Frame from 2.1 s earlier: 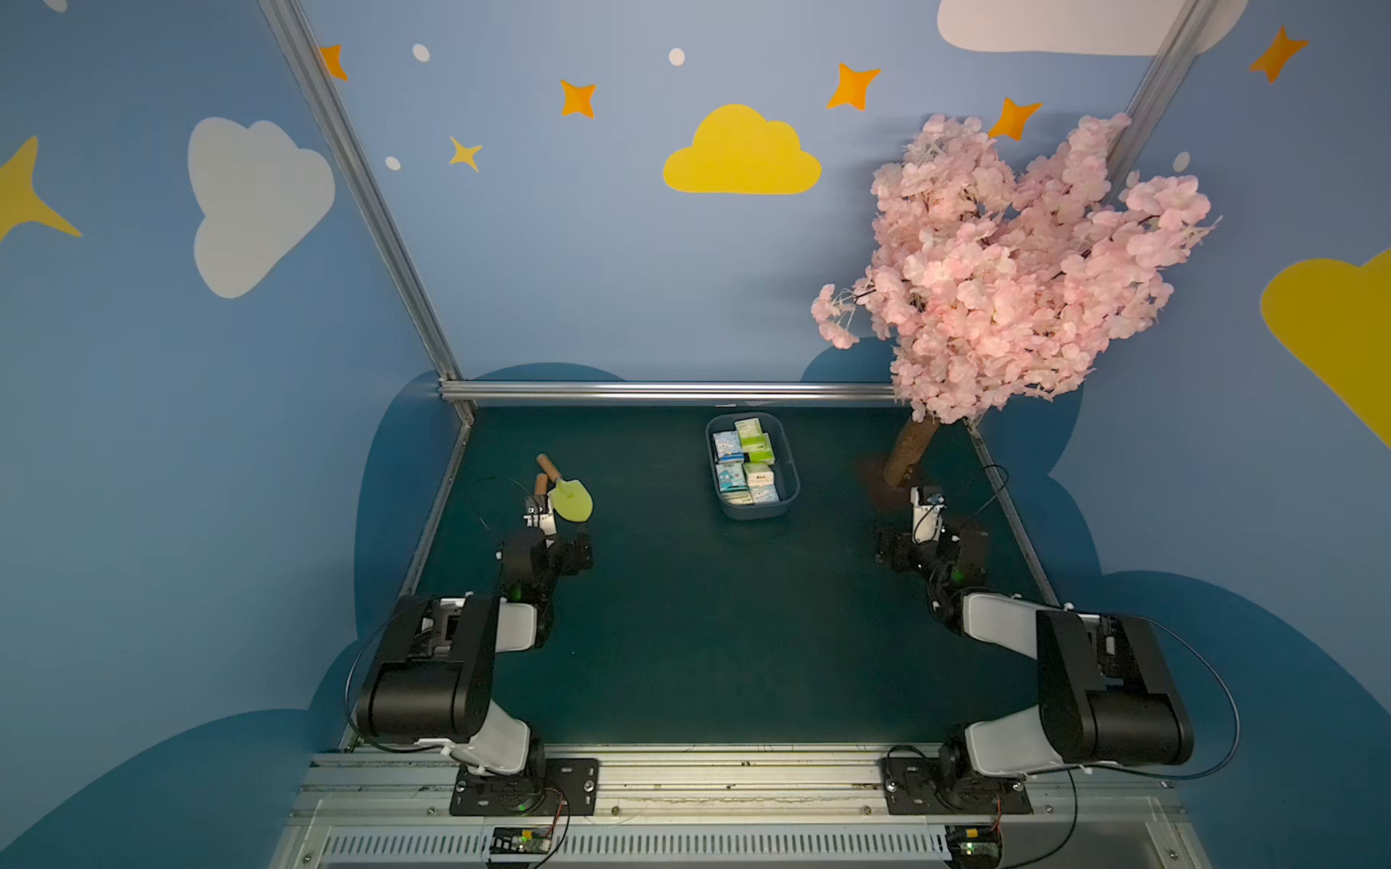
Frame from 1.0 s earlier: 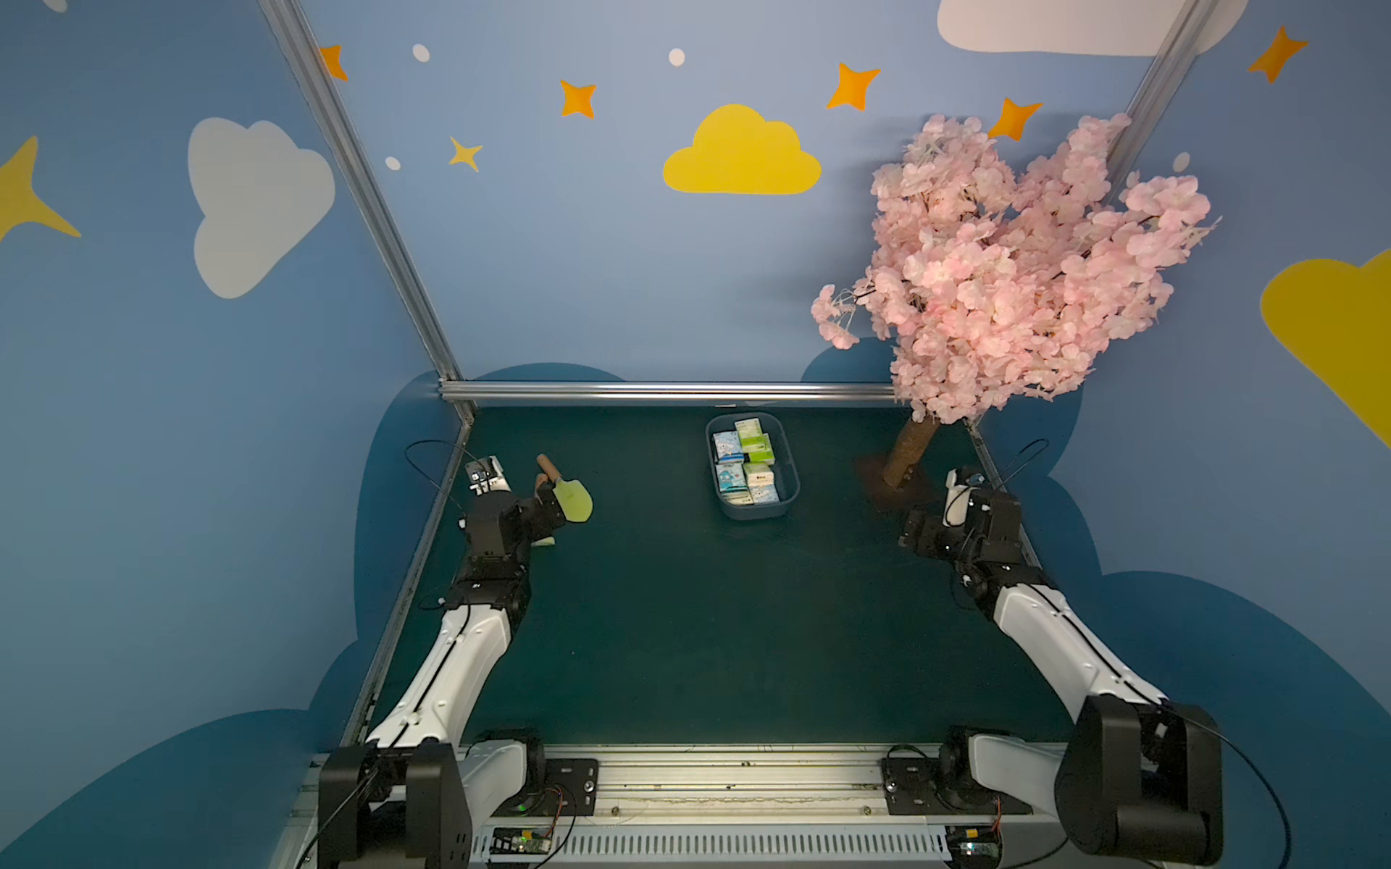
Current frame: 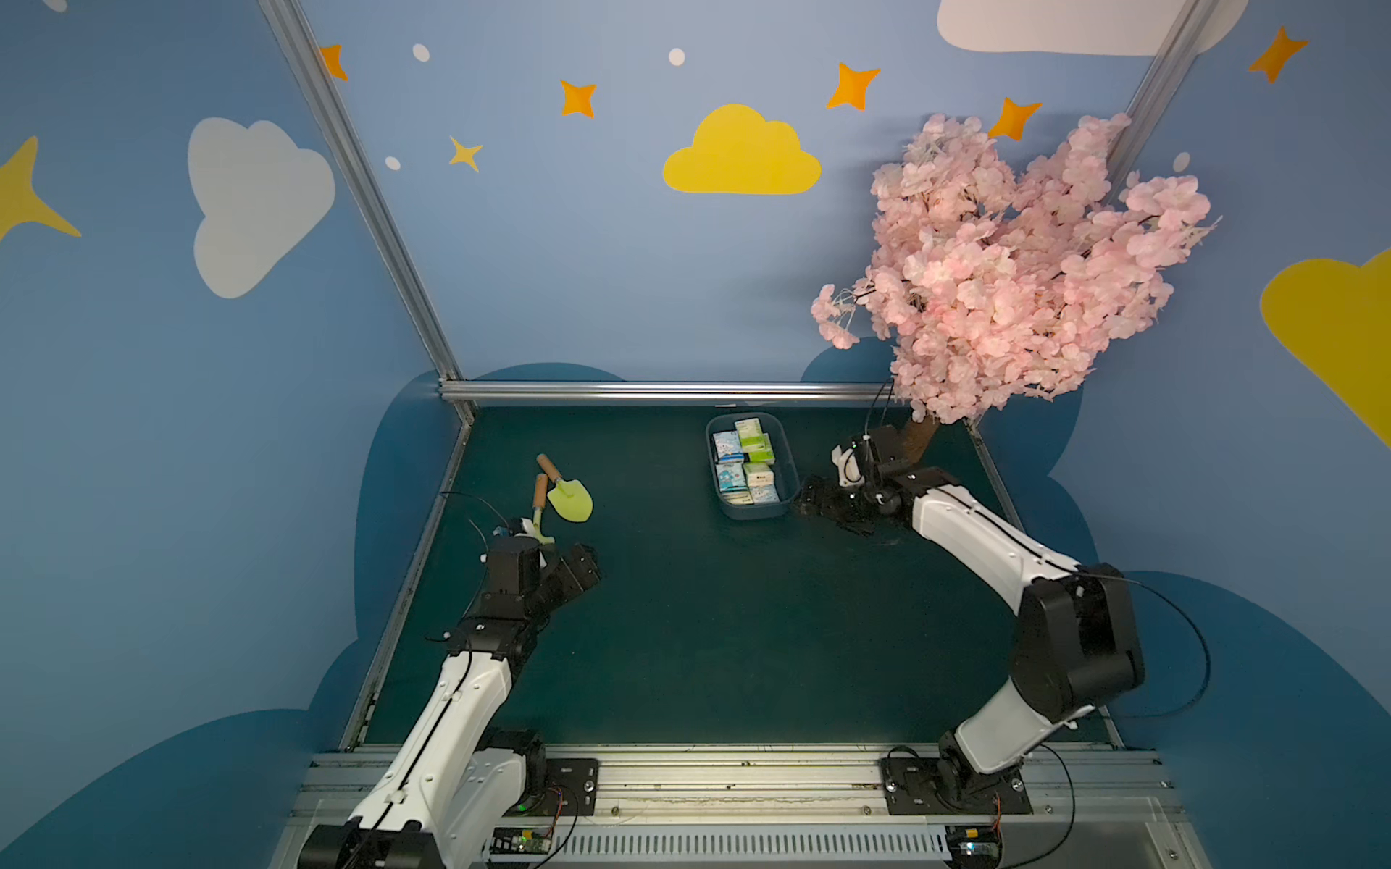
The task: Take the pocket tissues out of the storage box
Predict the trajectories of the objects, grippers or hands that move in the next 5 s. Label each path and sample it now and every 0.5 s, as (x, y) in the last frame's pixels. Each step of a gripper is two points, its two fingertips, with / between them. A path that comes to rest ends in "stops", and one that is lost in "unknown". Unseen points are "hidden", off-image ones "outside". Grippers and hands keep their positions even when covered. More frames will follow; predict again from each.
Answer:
blue storage box: (752, 465) (752, 465) (752, 465) (749, 469) (735, 502) (725, 517) stops
light blue tissue pack: (726, 443) (726, 443) (726, 443) (729, 445) (715, 478) (703, 492) stops
green and white tissue pack: (750, 432) (750, 432) (750, 432) (753, 436) (739, 465) (729, 480) stops
green and white tissue pack: (759, 474) (759, 474) (758, 474) (753, 478) (741, 513) (730, 528) stops
teal and white tissue pack: (730, 476) (730, 476) (730, 476) (725, 476) (711, 515) (698, 529) stops
left gripper: (591, 552)/(600, 578) (589, 550)/(600, 578) (587, 550)/(598, 578) (587, 550)/(598, 578) (587, 550)/(598, 578) (599, 538)/(608, 567) (631, 520)/(636, 550) (689, 493)/(690, 525) (709, 492)/(732, 503) (697, 500)/(731, 504) (691, 501)/(727, 505)
right gripper: (806, 482)/(796, 508) (800, 456)/(795, 480) (797, 455)/(793, 476) (786, 472)/(793, 482) (776, 506)/(782, 515) (768, 526)/(774, 536) (770, 527)/(772, 543) (796, 521)/(792, 547) (834, 532)/(830, 564) (859, 537)/(850, 572) (878, 541)/(865, 578)

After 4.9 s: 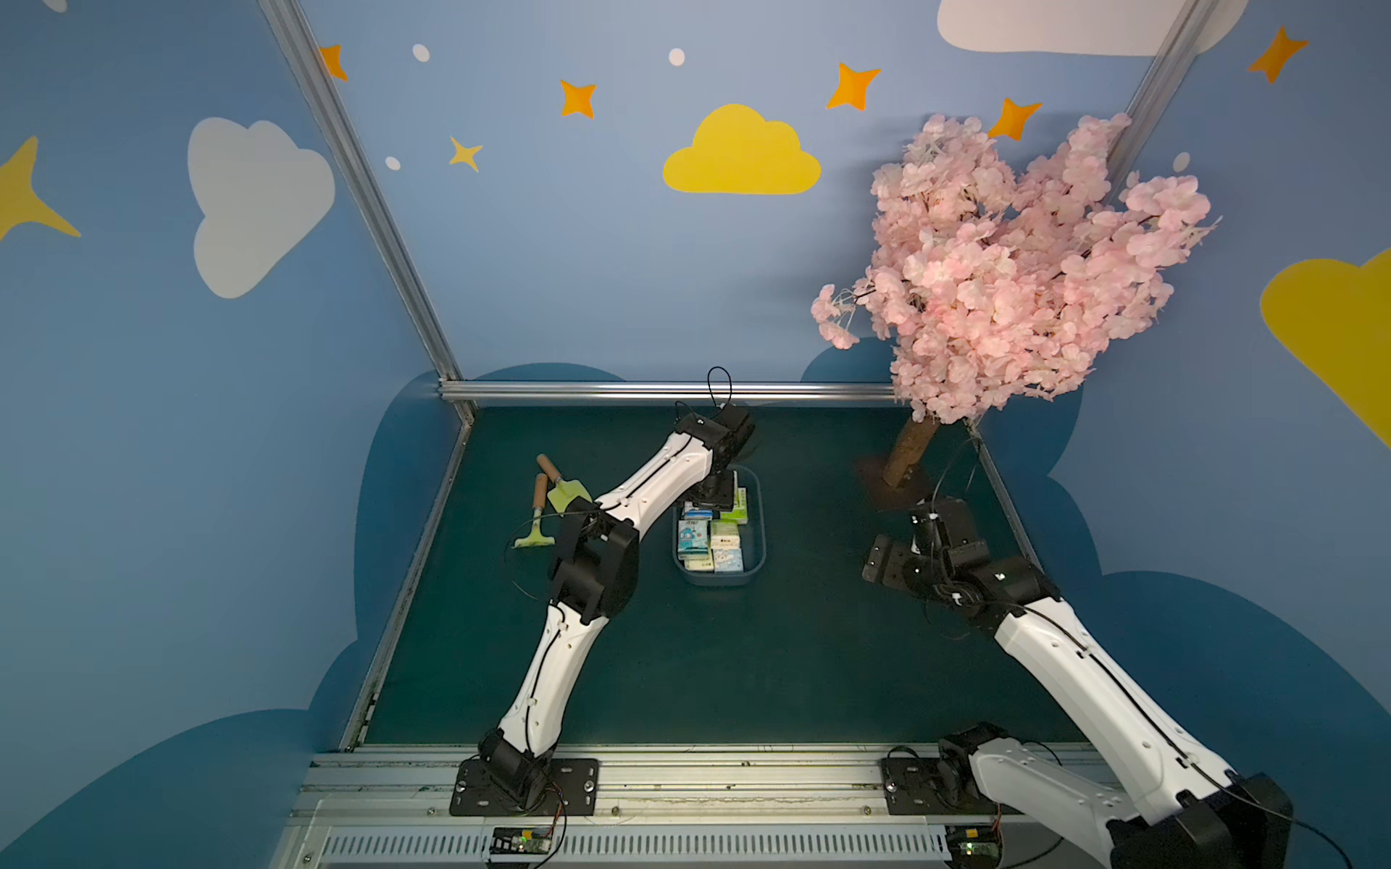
light blue tissue pack: (698, 498) (698, 496) (698, 494) (697, 486) (677, 498) (650, 545) (630, 600) (635, 619) stops
left gripper: (691, 502)/(728, 506) (689, 499)/(723, 502) (686, 495)/(718, 498) (684, 486)/(714, 488) (663, 498)/(694, 499) (635, 546)/(668, 545) (613, 602)/(647, 600) (617, 621)/(654, 619) (617, 622)/(661, 621) (615, 609)/(666, 609) (648, 557)/(696, 557)
right gripper: (878, 541)/(865, 578) (880, 541)/(866, 578) (881, 541)/(867, 578) (880, 541)/(865, 578) (872, 538)/(858, 574) (864, 539)/(851, 571) (856, 544)/(843, 571) stops

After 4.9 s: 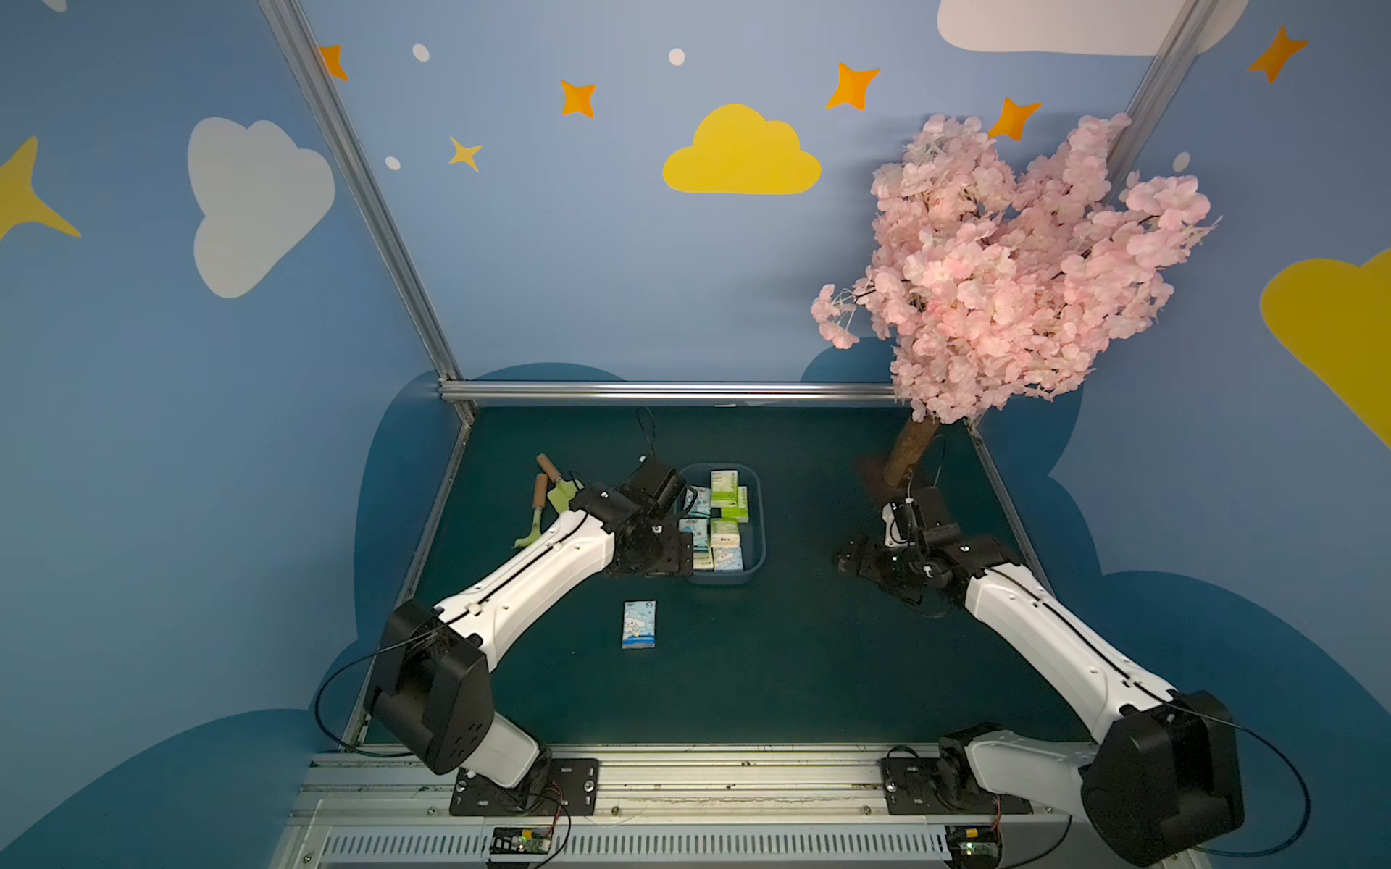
green and white tissue pack: (724, 487) (724, 487) (724, 487) (724, 487) (724, 487) (724, 486) (720, 489) (704, 534) (695, 607) (701, 623) (702, 626)
left gripper: (639, 569)/(689, 569) (685, 506)/(724, 506) (702, 490)/(741, 491) (711, 482)/(750, 484) (708, 487)/(744, 487) (709, 488)/(739, 488) (705, 489)/(738, 489) (688, 535)/(721, 535) (677, 610)/(712, 610) (683, 627)/(720, 627) (685, 630)/(722, 630)
right gripper: (850, 543)/(837, 567) (859, 541)/(845, 567) (872, 541)/(858, 572) (882, 541)/(867, 576) (885, 541)/(870, 576) (887, 541)/(872, 576) (888, 543)/(871, 577) (882, 553)/(869, 585) (878, 560)/(867, 588) (878, 570)/(869, 598) (878, 573)/(869, 601)

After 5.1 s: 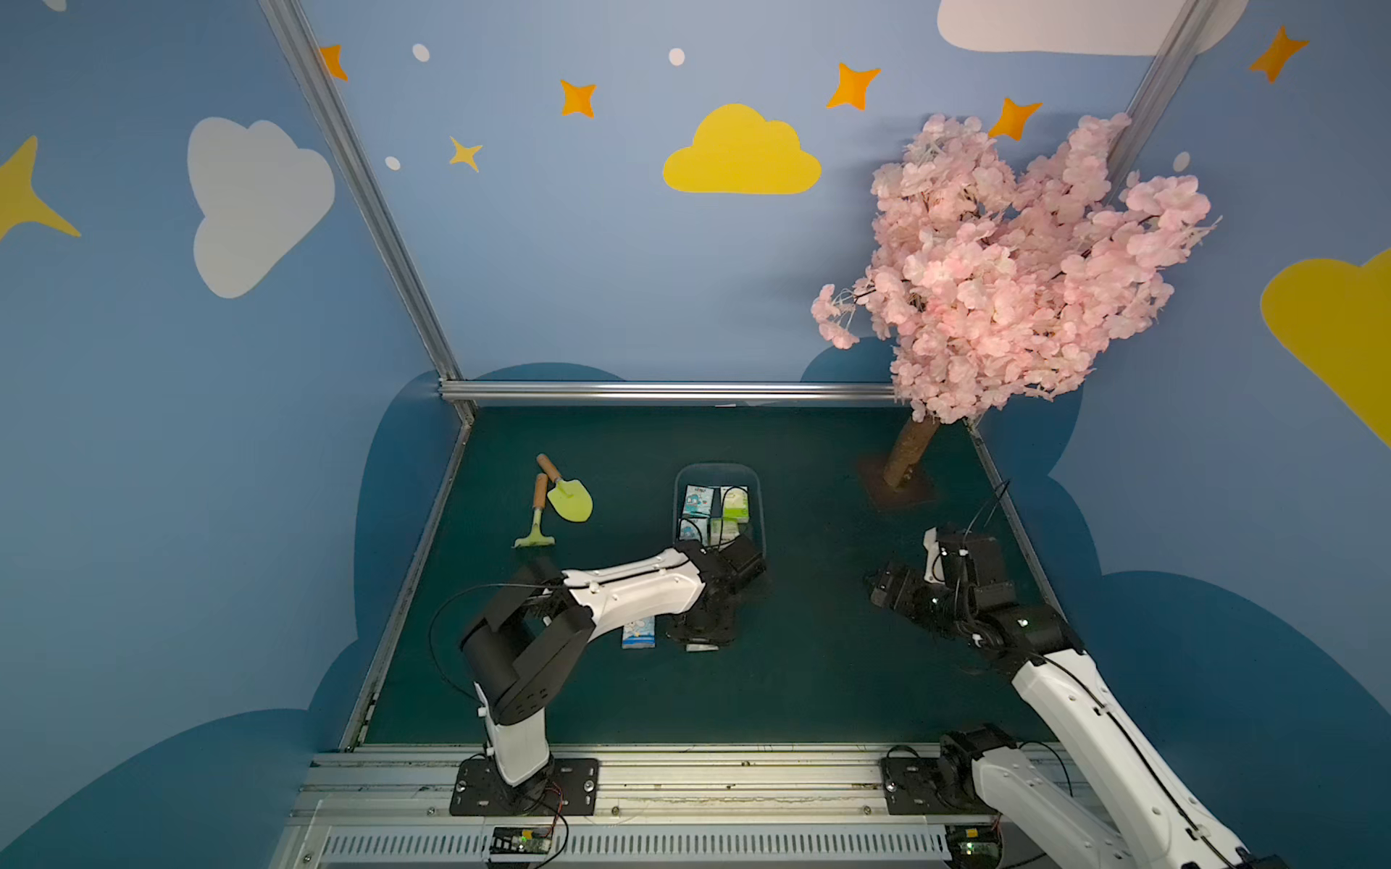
left gripper: (685, 630)/(722, 630) (679, 629)/(728, 629) (675, 613)/(724, 613) (665, 589)/(699, 597) (648, 567)/(653, 597) (639, 581)/(624, 628) (637, 619)/(606, 678) stops
right gripper: (878, 574)/(869, 602) (880, 572)/(872, 603) (880, 564)/(872, 597) (856, 545)/(848, 580) (796, 517)/(790, 552) (750, 513)/(761, 534) (713, 524)/(750, 524) stops

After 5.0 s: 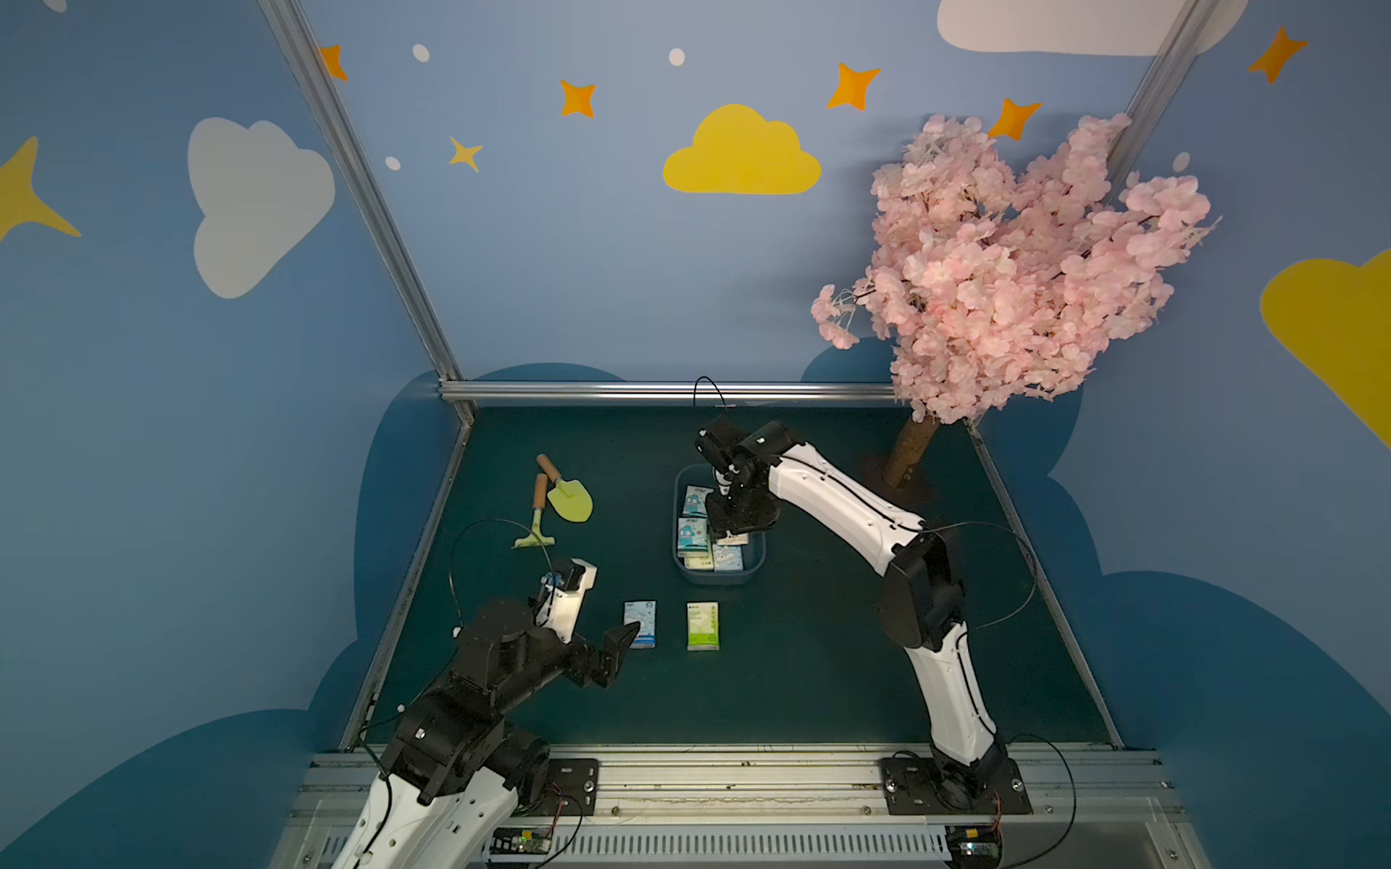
green and white tissue pack: (733, 530) (759, 578) (778, 617) (769, 621) (769, 632) stops
right gripper: (717, 530)/(748, 526) (741, 582)/(776, 576) (761, 621)/(796, 617) (752, 626)/(787, 621) (752, 637)/(787, 632) (745, 635)/(789, 631) (735, 606)/(784, 602) (709, 543)/(751, 538) (690, 531)/(728, 528) (683, 529)/(718, 528) (679, 532)/(713, 530)

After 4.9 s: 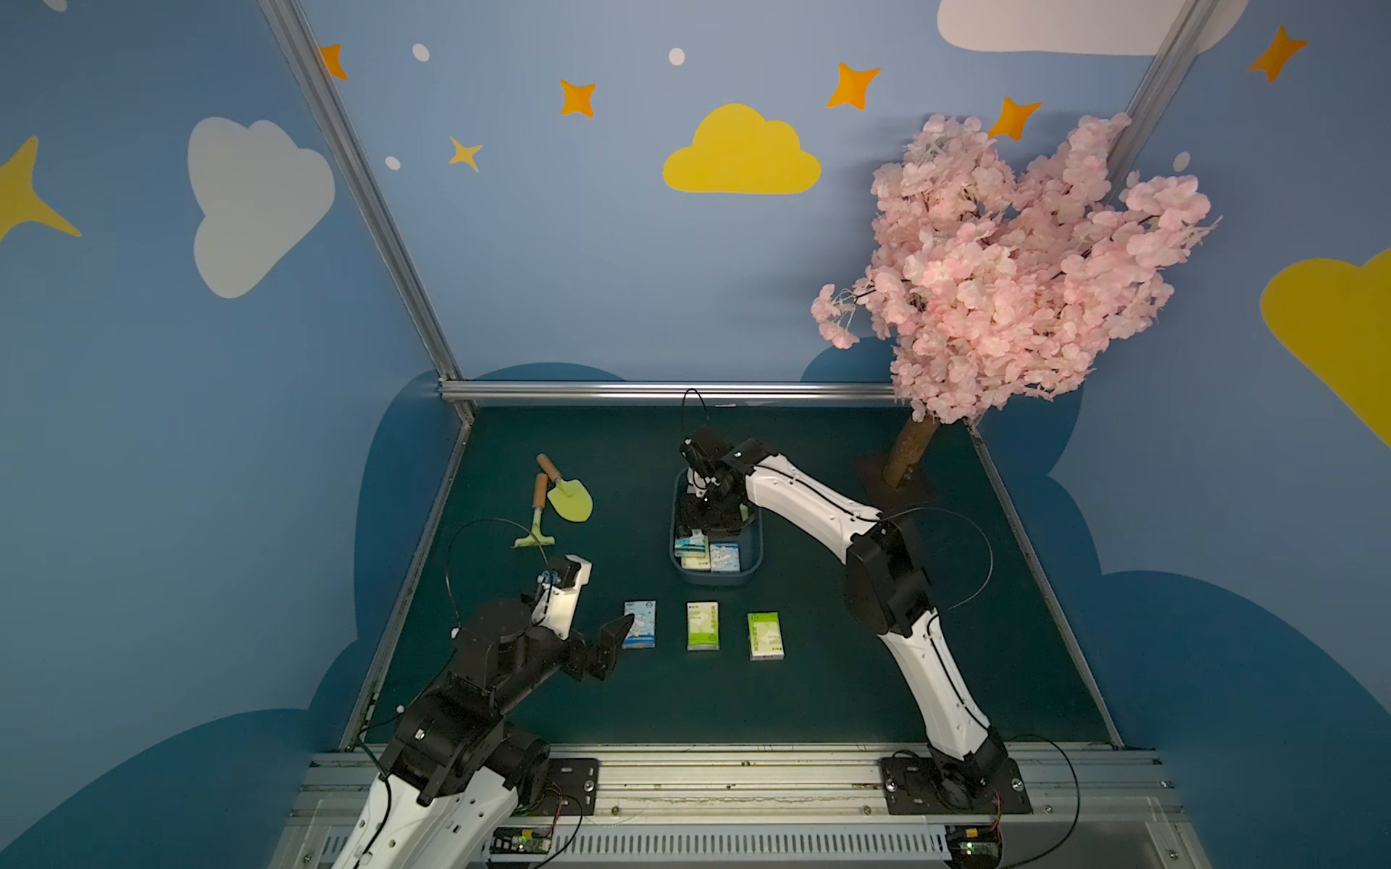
teal and white tissue pack: (691, 534) (695, 534) (698, 534) (698, 534) (700, 534) (724, 526) (769, 553) (825, 590) (838, 616) (832, 625) (828, 632)
right gripper: (678, 532)/(713, 530) (682, 532)/(714, 530) (684, 533)/(715, 530) (683, 536)/(713, 532) (684, 539)/(715, 532) (707, 531)/(739, 524) (752, 559)/(786, 550) (808, 595)/(843, 588) (820, 621)/(857, 614) (814, 630)/(852, 623) (809, 637)/(850, 630)

